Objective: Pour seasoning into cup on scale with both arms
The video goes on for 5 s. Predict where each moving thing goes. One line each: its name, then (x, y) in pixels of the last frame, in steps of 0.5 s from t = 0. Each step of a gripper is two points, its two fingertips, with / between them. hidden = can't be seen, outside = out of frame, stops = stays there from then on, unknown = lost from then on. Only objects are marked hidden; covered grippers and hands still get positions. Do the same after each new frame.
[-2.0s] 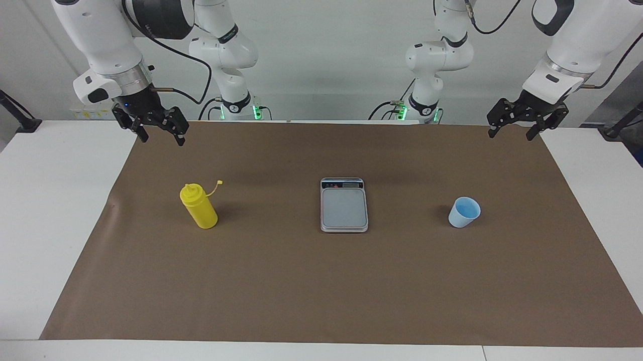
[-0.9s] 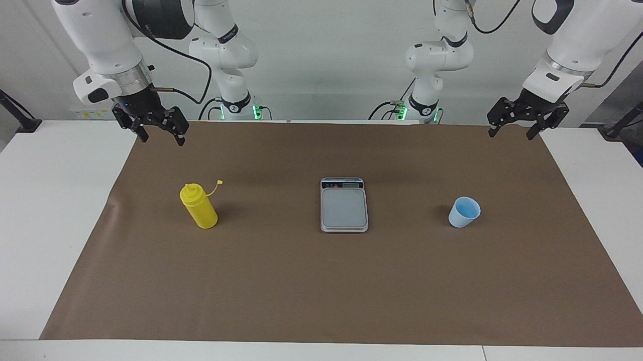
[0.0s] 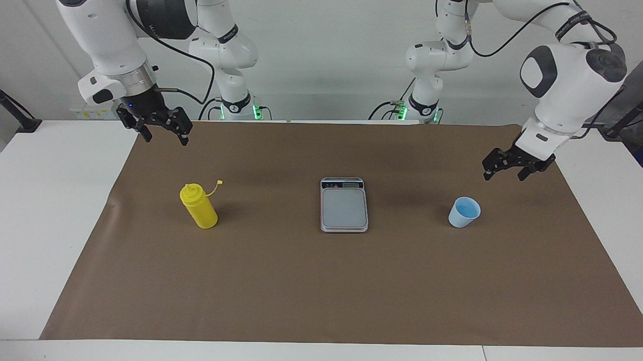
light blue cup: (464, 212) (464, 212) (464, 212) (464, 212) (464, 211) (465, 210) (465, 196) (421, 190) (373, 192) (347, 200) (345, 203)
robot's left gripper: (488, 176)/(520, 176) (478, 197)/(507, 194) (470, 205)/(496, 201) (462, 209)/(487, 205) (463, 211)/(478, 209) (473, 210)/(474, 210) (475, 196)/(476, 196) (434, 187)/(436, 187) (383, 190)/(384, 190) (352, 198)/(353, 198) (353, 202)/(354, 202)
robot's right gripper: (150, 139)/(184, 143) (151, 139)/(185, 143) (152, 139)/(185, 143) (152, 140)/(186, 144) (152, 140)/(186, 144) (151, 139)/(185, 143) (149, 139)/(182, 144) (149, 139)/(182, 143) (138, 145)/(174, 144) (134, 157)/(169, 148) (141, 172)/(171, 156)

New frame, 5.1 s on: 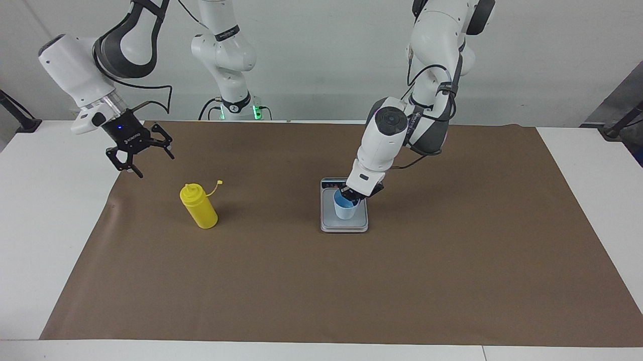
yellow squeeze bottle: (199, 206) (199, 206) (199, 206) (199, 206) (199, 206) (199, 206) (199, 206) (196, 208) (193, 209) (182, 209) (183, 210)
robot's left gripper: (353, 202)/(355, 202) (355, 203)/(356, 203) (355, 203)/(356, 203) (352, 204)/(360, 203) (351, 204)/(379, 198) (390, 191)/(419, 187) (427, 177)/(459, 176) (463, 163)/(496, 165) (466, 161)/(499, 163) (490, 152)/(524, 151) (493, 137)/(527, 136)
robot's right gripper: (142, 175)/(172, 158) (148, 192)/(173, 172) (163, 200)/(186, 179) (170, 205)/(192, 184) (182, 210)/(203, 189) (191, 218)/(210, 196) (193, 219)/(213, 197) (194, 220)/(208, 204) (194, 221)/(206, 207) (182, 220)/(194, 206) (177, 222)/(190, 209)

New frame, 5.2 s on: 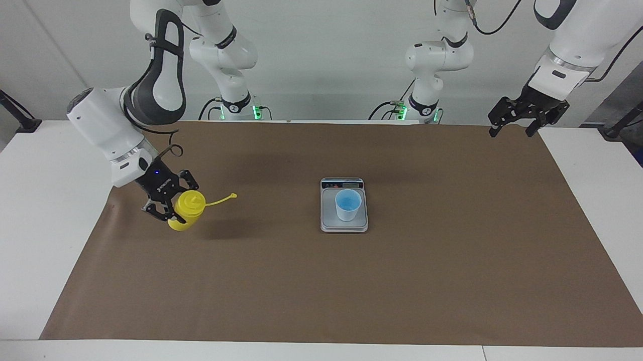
yellow squeeze bottle: (187, 211) (208, 209) (236, 203) (266, 197) (276, 201) (275, 210) (286, 215) (293, 216) (299, 214) stops
robot's right gripper: (184, 222)/(197, 209) (202, 220)/(216, 208) (234, 214)/(245, 202) (266, 207)/(272, 195) (280, 210)/(281, 199) (274, 220)/(275, 209) (292, 225)/(289, 214) (296, 226)/(293, 216) (302, 223)/(297, 213) stops

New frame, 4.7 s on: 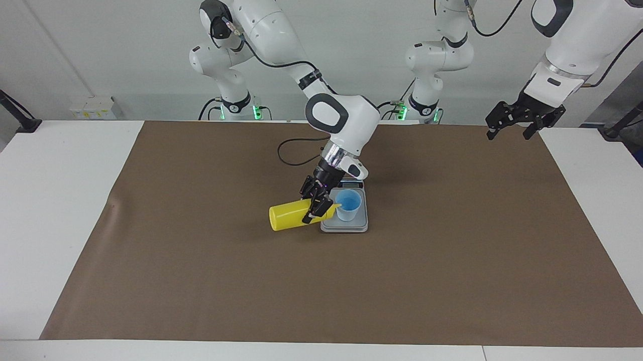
yellow squeeze bottle: (302, 213) (302, 213) (304, 209) (298, 205) (273, 208) (250, 212) (234, 199) (208, 192) (194, 188) (198, 188) (203, 190)
robot's right gripper: (305, 223)/(300, 214) (305, 223)/(300, 214) (309, 217)/(304, 208) (300, 214)/(299, 205) (272, 219)/(276, 209) (245, 225)/(254, 215) (231, 210)/(243, 198) (205, 206)/(217, 193) (191, 200)/(202, 187) (199, 198)/(210, 186) (202, 201)/(214, 189)

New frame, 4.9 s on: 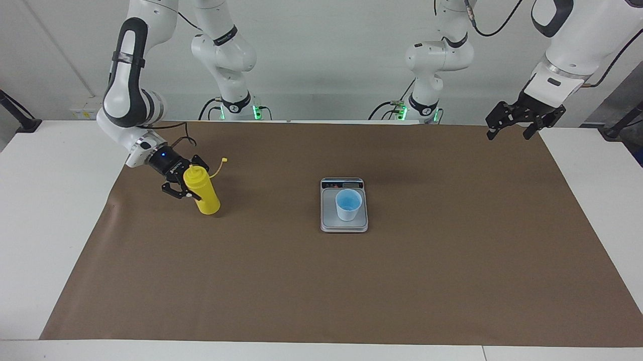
robot's right gripper: (202, 200)/(213, 188) (195, 203)/(216, 182) (190, 200)/(210, 180) (170, 187)/(188, 167) (130, 169)/(150, 149) (127, 160)/(154, 140) (128, 145)/(162, 132) (144, 131)/(180, 128) (157, 123)/(193, 125) (156, 120)/(192, 126) (154, 118)/(190, 124)

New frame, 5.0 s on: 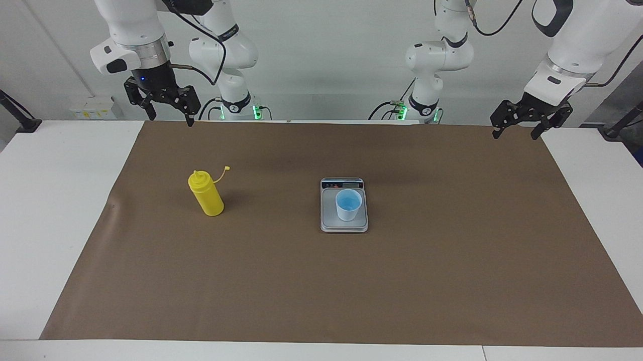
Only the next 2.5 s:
robot's right gripper: (154, 118)/(190, 124) (147, 115)/(183, 121) (140, 114)/(176, 120) (140, 123)/(175, 126) (141, 122)/(176, 125) (147, 122)/(182, 125)

